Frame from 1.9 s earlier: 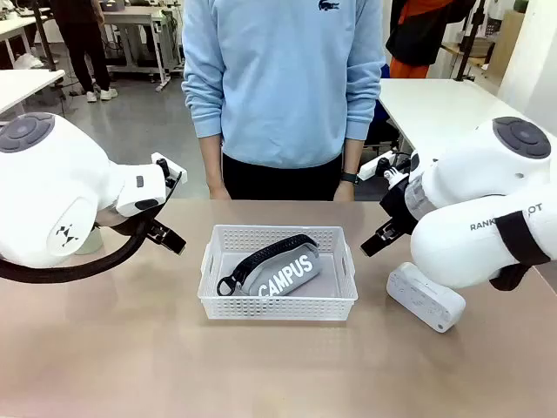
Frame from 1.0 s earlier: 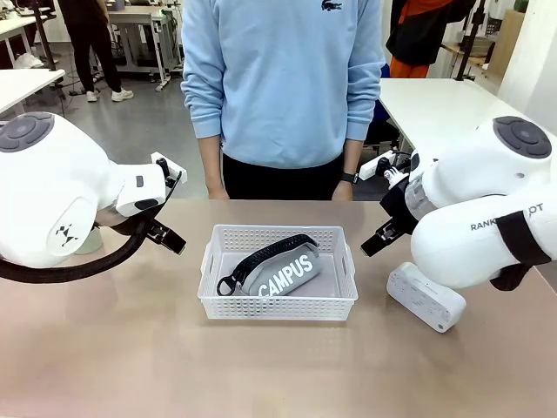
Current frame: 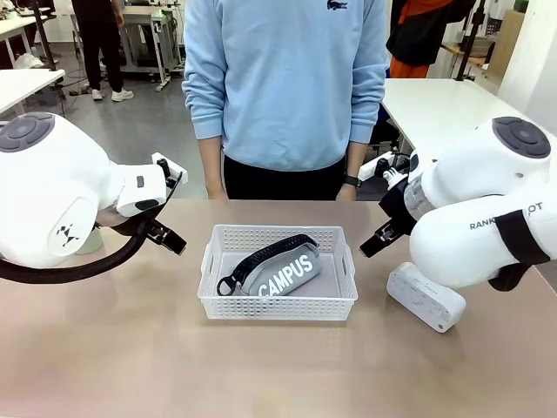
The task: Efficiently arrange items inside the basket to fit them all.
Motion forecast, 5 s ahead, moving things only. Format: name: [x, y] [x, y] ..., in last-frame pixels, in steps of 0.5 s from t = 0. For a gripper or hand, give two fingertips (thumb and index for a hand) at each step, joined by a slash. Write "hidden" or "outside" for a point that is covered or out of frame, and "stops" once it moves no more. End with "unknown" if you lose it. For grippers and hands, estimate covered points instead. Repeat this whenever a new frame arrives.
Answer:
gray CAMPUS pencil case: [277, 270] [277, 270] [277, 270] [277, 270] [276, 268] [294, 269] [313, 269] [320, 269] stops
hand on the left: [228, 207]/[223, 219] [229, 207]/[224, 219] [237, 199]/[230, 210] [248, 165]/[248, 189] [260, 264]/[229, 280] [291, 263]/[268, 282] [321, 263]/[306, 284] [275, 212]/[267, 225] [225, 195]/[220, 205] [215, 206]/[210, 218] [213, 205]/[208, 217]
hand on the right: [336, 210]/[341, 222] [334, 209]/[339, 221] [327, 199]/[334, 210] [303, 145]/[298, 166] [286, 232]/[292, 251] [296, 235]/[307, 252] [305, 237]/[322, 253] [318, 211]/[330, 220] [318, 200]/[324, 209] [319, 204]/[325, 216] [322, 204]/[328, 216]
robot's left gripper: [180, 251]/[150, 231] [186, 240]/[158, 222] [86, 186]/[70, 176] outside outside outside stops
robot's right gripper: [393, 229]/[364, 250] [398, 228]/[369, 243] [518, 195]/[497, 188] outside outside outside outside outside outside outside/[542, 217] [480, 240]/[441, 237]

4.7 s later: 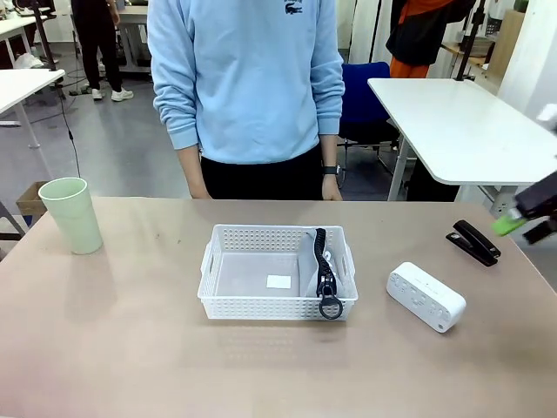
hand on the left: [212, 206]/[207, 218] [213, 205]/[208, 217] [214, 205]/[209, 217] [235, 205]/[230, 217] [243, 204]/[237, 216] [245, 206]/[240, 218] [243, 206]/[238, 218] stops
hand on the right: [323, 203]/[329, 215] [322, 204]/[328, 217] [321, 206]/[327, 218] [335, 207]/[340, 219] [345, 209]/[350, 221] stops
robot's right gripper: [524, 241]/[494, 231] [474, 233]/[433, 231] [478, 252]/[430, 256] [478, 257]/[428, 260] [467, 260]/[432, 276] [464, 260]/[435, 280] [449, 278]/[422, 299] [435, 280]/[409, 301] [434, 288]/[409, 307] [423, 298]/[418, 303] [429, 296]/[415, 307]

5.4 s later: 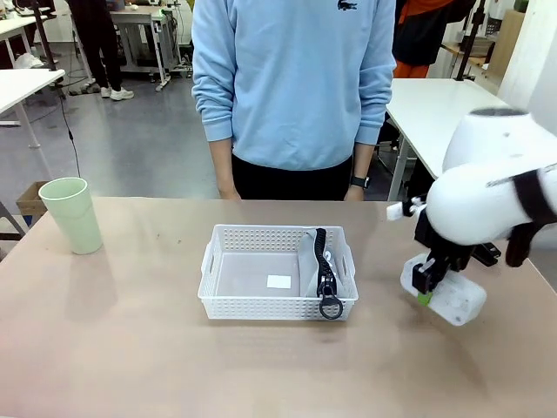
white rectangular speaker: [443, 289] [507, 246] [510, 242] [465, 232] [374, 234] [302, 251] [292, 252] [286, 258] [278, 268] [270, 277] [267, 277]
robot's right gripper: [440, 292]/[423, 302] [502, 247]/[483, 250] [511, 241]/[478, 244] [486, 234]/[454, 237] [365, 232]/[337, 239] [293, 249]/[268, 259] [291, 249]/[267, 259] [285, 254]/[265, 264] [268, 276]/[249, 287] [270, 274]/[246, 289] [276, 266]/[247, 284]

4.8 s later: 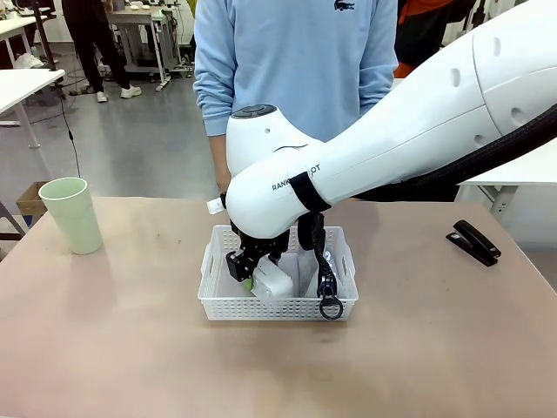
white rectangular speaker: [268, 278] [265, 277] [265, 277] [265, 277] [265, 277] [265, 277] [263, 284] [260, 290] stops
hand on the left: [238, 201]/[233, 213] [241, 201]/[236, 213] [238, 203]/[232, 215] [244, 217]/[235, 233] [250, 231]/[238, 250] [257, 246]/[241, 267] [248, 246]/[236, 260] [239, 246]/[231, 253] [216, 198]/[208, 202] [211, 196]/[205, 204] [212, 206]/[207, 218]
hand on the right: [343, 210]/[348, 222] [345, 211]/[350, 223] [339, 212]/[344, 224] [313, 224]/[312, 241] [287, 236]/[280, 258] [262, 248]/[248, 275] [266, 242]/[258, 263] [271, 236]/[268, 251] [315, 198]/[320, 202] [325, 199]/[331, 205] [325, 208]/[330, 221]
robot's right gripper: [273, 272]/[249, 287] [277, 261]/[245, 282] [282, 243]/[246, 259] [361, 203]/[325, 185] [506, 221]/[510, 166] [544, 250]/outside [539, 247]/outside [541, 247]/outside [540, 251]/outside [526, 251]/[497, 230] outside/[511, 214]

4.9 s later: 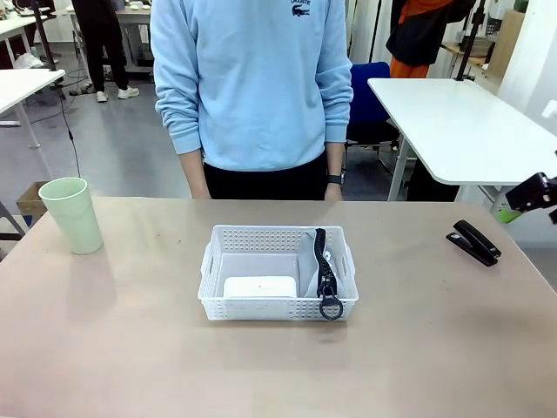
hand on the left: [211, 206]/[206, 219] [215, 205]/[209, 218] [218, 205]/[212, 217] [222, 204]/[217, 216] [232, 204]/[226, 217] [240, 205]/[235, 217] stops
hand on the right: [325, 208]/[330, 220] [326, 209]/[331, 221] [326, 210]/[332, 222] [329, 211]/[334, 223] [336, 212]/[341, 224] [342, 212]/[347, 224] stops
robot's right gripper: [552, 220]/[506, 216] outside/[521, 216] outside/[520, 225] [535, 218]/[500, 220] [508, 221]/[478, 226] [505, 227]/[471, 227] [501, 231]/[467, 231] [493, 229]/[465, 236] [491, 235]/[464, 243] [482, 252]/[461, 258] [481, 252]/[469, 255]

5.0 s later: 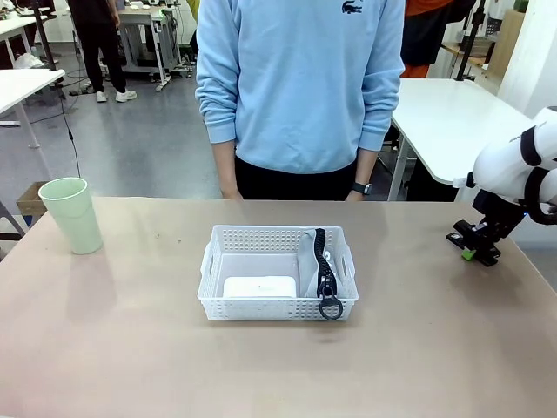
black stapler: [473, 243] [478, 235] [483, 227] [486, 225] [480, 235] [433, 225] [321, 229] [258, 240] [257, 244] [263, 251] [269, 261]
robot's right gripper: [481, 252]/[469, 255] [479, 251]/[469, 254] [483, 241]/[472, 243] [494, 238]/[480, 240] [494, 247]/[480, 249] [448, 230]/[434, 236] [321, 233]/[309, 244] [267, 246]/[258, 257] [266, 247]/[257, 258] [275, 254]/[267, 265] [279, 265]/[273, 276]

